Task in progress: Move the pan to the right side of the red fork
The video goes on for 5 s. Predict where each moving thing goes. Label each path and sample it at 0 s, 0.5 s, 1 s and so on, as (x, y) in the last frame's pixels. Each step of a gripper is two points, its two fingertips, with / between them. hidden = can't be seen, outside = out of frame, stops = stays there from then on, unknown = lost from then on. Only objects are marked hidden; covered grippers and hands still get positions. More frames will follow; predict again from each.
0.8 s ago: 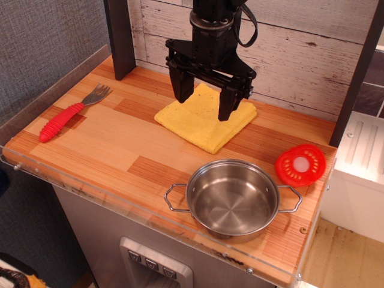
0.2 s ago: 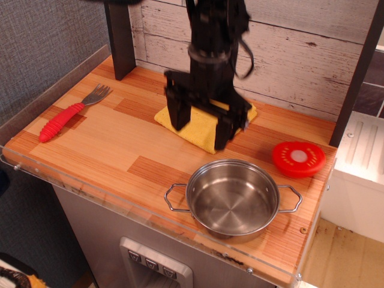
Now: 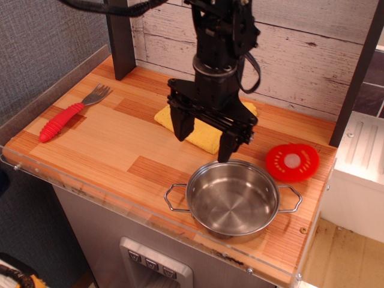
steel pan: (233, 200) (233, 200) (237, 199) (247, 197) (254, 184) (222, 140) (152, 107) (115, 121) (114, 133) (114, 140) (115, 142)
red toy tomato half: (292, 163) (296, 161) (298, 158) (298, 152) (305, 147) (308, 143) stops
black robot gripper: (181, 140)/(223, 161) (181, 157)/(220, 179) (186, 171)/(217, 191) (200, 183)/(213, 192) (205, 167)/(216, 175) (175, 126)/(184, 132) (112, 100)/(119, 104) (79, 114)/(86, 118) (79, 127)/(86, 131) (81, 131)/(91, 136) (88, 116)/(111, 125)

